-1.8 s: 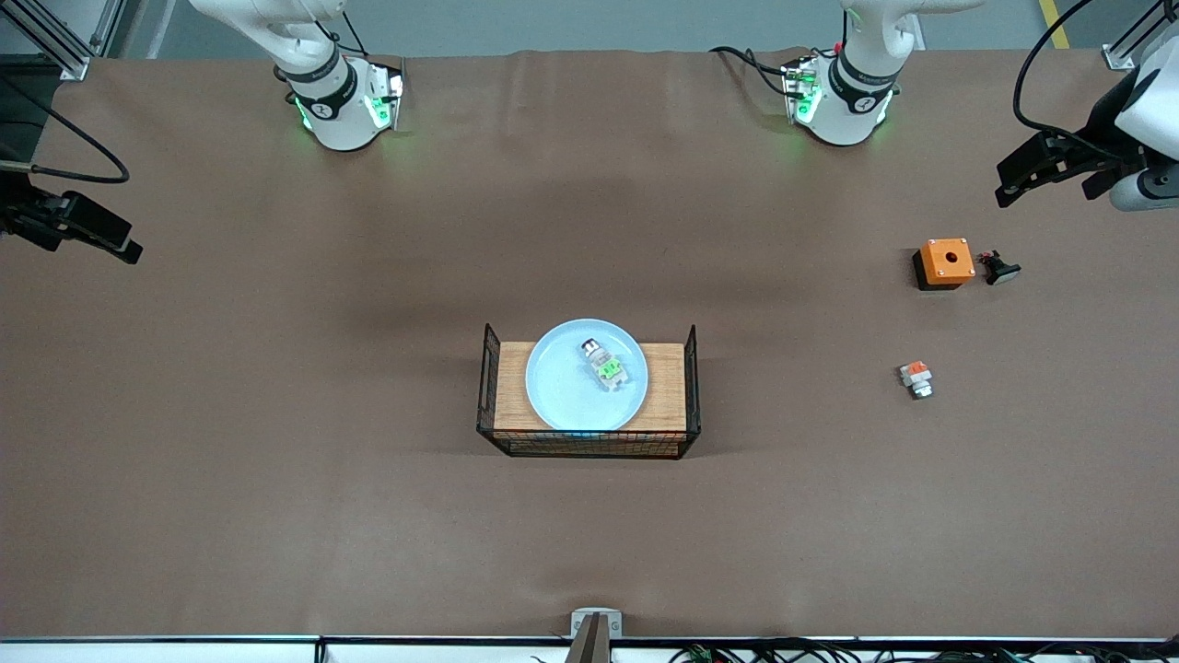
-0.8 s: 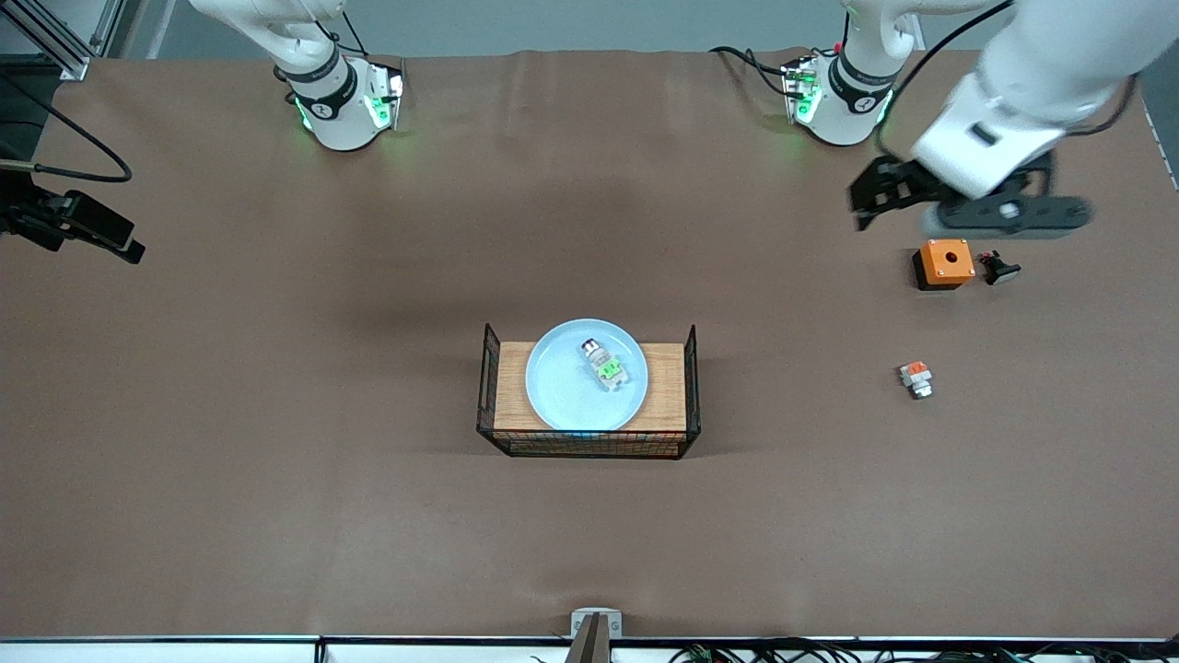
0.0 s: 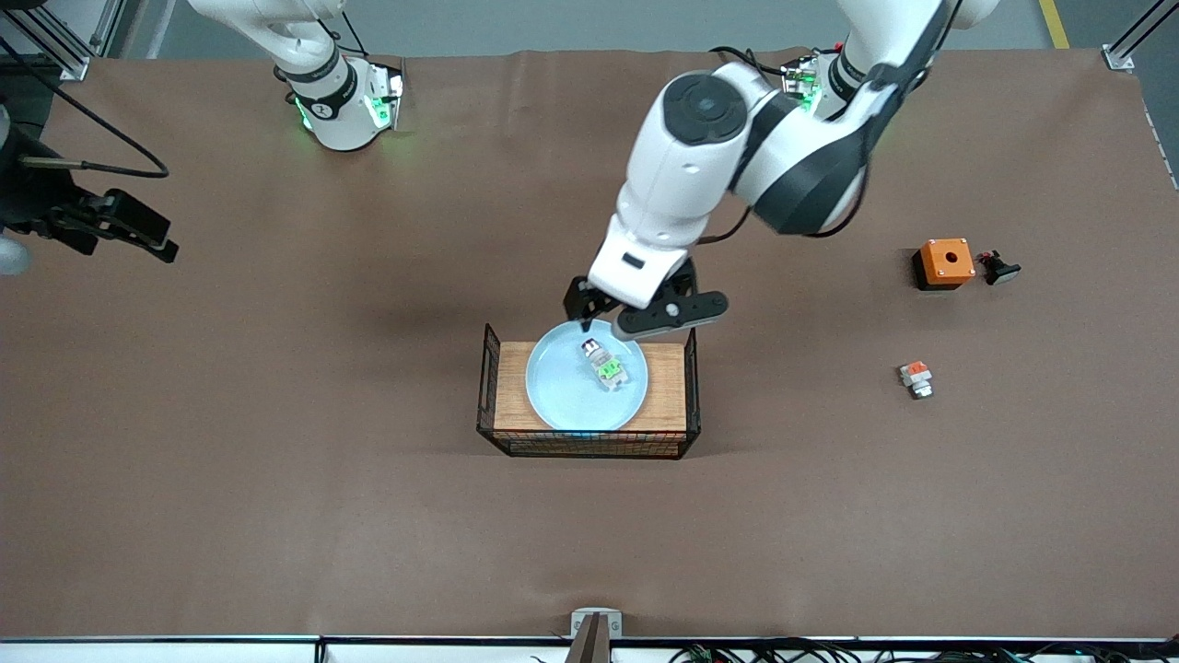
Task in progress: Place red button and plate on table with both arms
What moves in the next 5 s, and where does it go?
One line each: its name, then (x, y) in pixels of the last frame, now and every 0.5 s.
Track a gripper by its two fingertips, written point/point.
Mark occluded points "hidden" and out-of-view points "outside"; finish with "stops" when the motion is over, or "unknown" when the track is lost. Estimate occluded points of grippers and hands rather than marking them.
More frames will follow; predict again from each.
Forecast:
push button with white and green body: (604, 365) (604, 365) (604, 365) (604, 365) (639, 351) (756, 344) (907, 370) (976, 391) (974, 402) stops
robot's left gripper: (588, 322)/(650, 310) (576, 357)/(626, 334) (587, 372)/(625, 346) (599, 374)/(618, 360) (610, 366)/(631, 351) (744, 348)/(769, 332) (911, 385)/(937, 372) (986, 407)/(1010, 397) (962, 413)/(982, 405) (966, 412)/(987, 407) (968, 425)/(1013, 416)
robot's right gripper: (97, 248)/(171, 256) (173, 232)/(248, 243) (270, 220)/(337, 239) (340, 219)/(395, 252) (407, 223)/(452, 266) (503, 243)/(527, 295) (553, 276)/(566, 327) (562, 299)/(574, 348) (568, 307)/(581, 351) (574, 315)/(583, 342) (581, 326)/(583, 330)

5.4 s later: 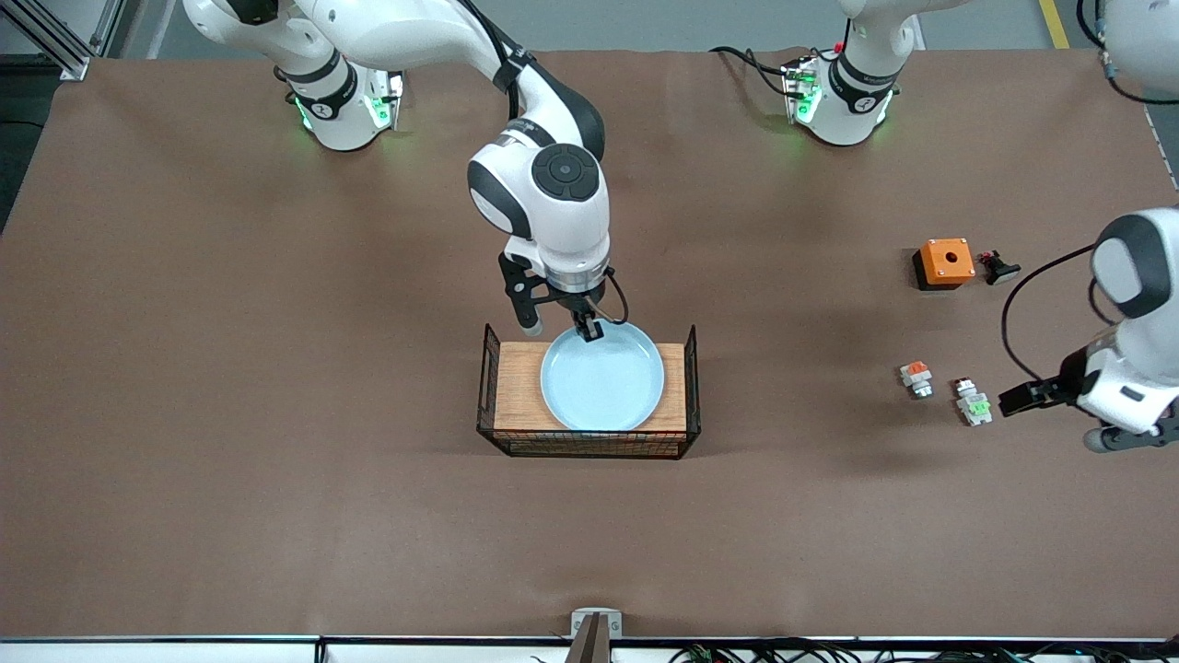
light blue plate: (602, 378) (593, 359) (557, 325) (443, 304) (324, 338) (290, 367) (263, 390) (269, 387) (275, 385) stops
robot's left gripper: (1007, 411)/(1065, 400) (1065, 359)/(1138, 348) (1087, 284)/(1170, 273) (1059, 219)/(1145, 210) (1048, 217)/(1133, 209) (1050, 218)/(1134, 209) (1049, 217)/(1133, 209) (1040, 218)/(1123, 211) (1024, 217)/(1105, 212) stops
robot's right gripper: (583, 329)/(583, 331) (580, 316)/(581, 318) (541, 265)/(542, 267) (400, 244)/(402, 246) (250, 308)/(252, 309) (199, 363)/(201, 363) (203, 385)/(205, 385) (219, 392)/(221, 392) (235, 386)/(237, 386) (226, 393)/(231, 392) (192, 392)/(232, 388)

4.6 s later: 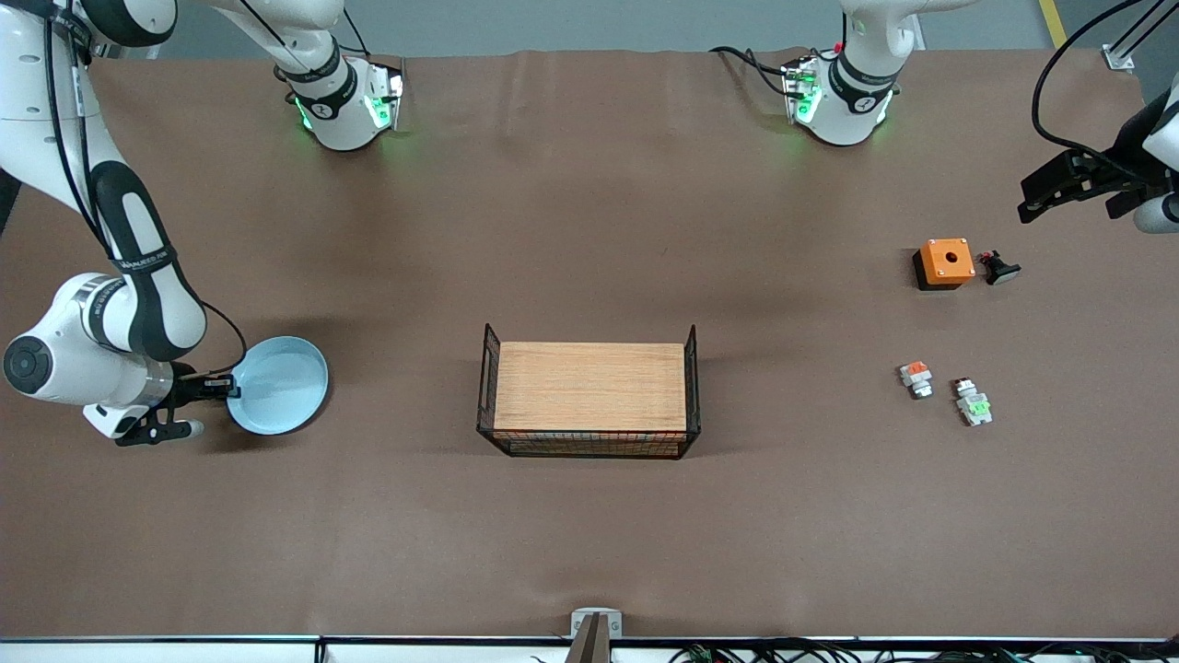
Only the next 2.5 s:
robot's right gripper: (223, 394)/(235, 392) (185, 386)/(230, 383) (180, 326)/(234, 330) (129, 273)/(197, 277) (82, 254)/(153, 261) (71, 249)/(144, 254)

